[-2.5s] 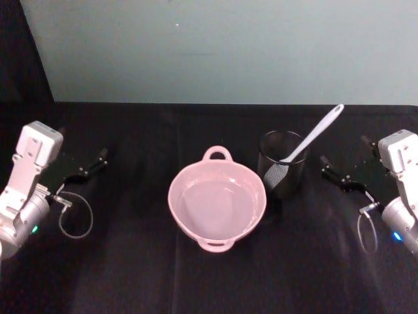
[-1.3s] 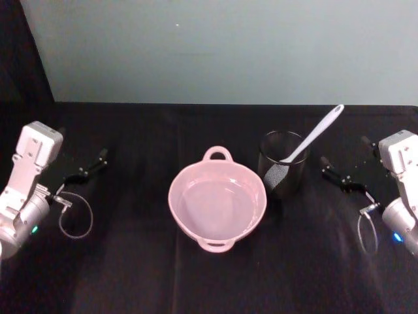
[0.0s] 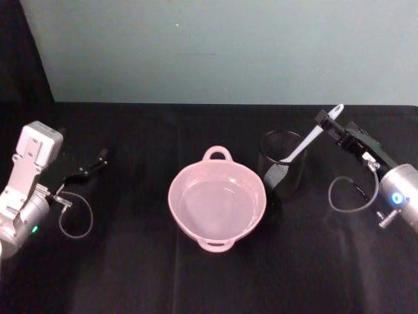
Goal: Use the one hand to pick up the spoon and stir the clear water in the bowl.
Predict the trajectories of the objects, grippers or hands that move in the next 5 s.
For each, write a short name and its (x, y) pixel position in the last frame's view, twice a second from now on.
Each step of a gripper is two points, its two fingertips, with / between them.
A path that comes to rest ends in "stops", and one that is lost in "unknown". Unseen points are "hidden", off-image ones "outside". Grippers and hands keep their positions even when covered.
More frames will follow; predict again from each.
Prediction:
white spatula spoon: (301, 147) (301, 147) (301, 147) (301, 147) (301, 147) (308, 129) (318, 84) (265, 109) (245, 139) (225, 170) (216, 183)
robot's right gripper: (318, 115)/(346, 125) (309, 114)/(337, 123) (310, 114)/(335, 123) (316, 116)/(330, 120) (322, 119)/(326, 120) (326, 96)/(331, 96) (332, 51)/(339, 49) (274, 81)/(279, 77) (242, 137)/(246, 133) (227, 161)/(231, 157) (204, 158)/(208, 154)

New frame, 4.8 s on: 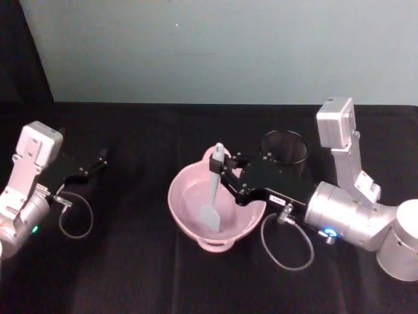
white spatula spoon: (213, 188) (221, 174) (229, 160) (217, 175) (203, 173) (214, 158) (227, 161) (210, 181) (192, 173) (200, 178) (208, 183)
robot's right gripper: (210, 165)/(214, 160) (205, 141)/(209, 137) (230, 130)/(234, 126) (222, 155)/(226, 151) (196, 154)/(200, 149) (209, 129)/(213, 125) (236, 136)/(240, 132) (212, 159)/(216, 155) (193, 147)/(197, 143) (208, 130)/(213, 126) (227, 138)/(232, 134)

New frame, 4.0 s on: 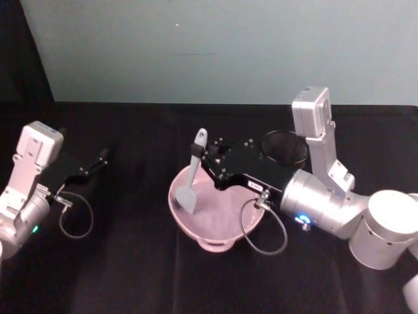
white spatula spoon: (192, 173) (200, 178) (208, 183) (210, 184) (192, 170) (216, 155) (227, 169) (212, 182) (202, 175) (218, 162) (232, 166)
robot's right gripper: (193, 147)/(197, 143) (208, 130)/(213, 126) (227, 138)/(232, 134) (207, 165)/(211, 161) (190, 145)/(194, 141) (217, 126)/(221, 122) (231, 145)/(235, 141) (206, 165)/(210, 160) (197, 146)/(202, 142) (222, 131)/(226, 128) (234, 143)/(239, 140)

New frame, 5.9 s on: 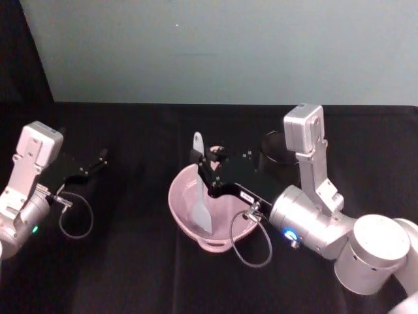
white spatula spoon: (201, 184) (226, 168) (234, 175) (227, 188) (210, 187) (207, 179) (226, 167) (225, 173) (253, 137) (293, 105) (314, 97)
robot's right gripper: (193, 155)/(197, 151) (213, 133)/(218, 130) (228, 144)/(233, 141) (223, 161)/(227, 158) (205, 170)/(210, 166) (200, 144)/(205, 141) (223, 140)/(228, 137) (223, 145)/(228, 142) (256, 104)/(261, 101) (316, 62)/(322, 62) (336, 60)/(341, 61)

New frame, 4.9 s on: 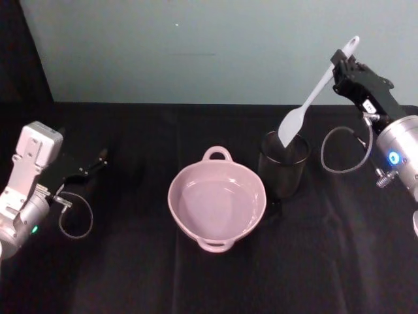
white spatula spoon: (315, 94) (308, 110) (302, 126) (298, 137) (298, 139) (299, 143) stops
robot's right gripper: (336, 57)/(342, 58) (328, 76)/(333, 77) (321, 92)/(326, 94) (318, 103)/(322, 105) (316, 107)/(320, 109) (311, 104)/(325, 109) (303, 101)/(332, 112) (306, 104)/(342, 111) (336, 123)/(378, 121) (354, 144)/(397, 143) (351, 146)/(395, 144)

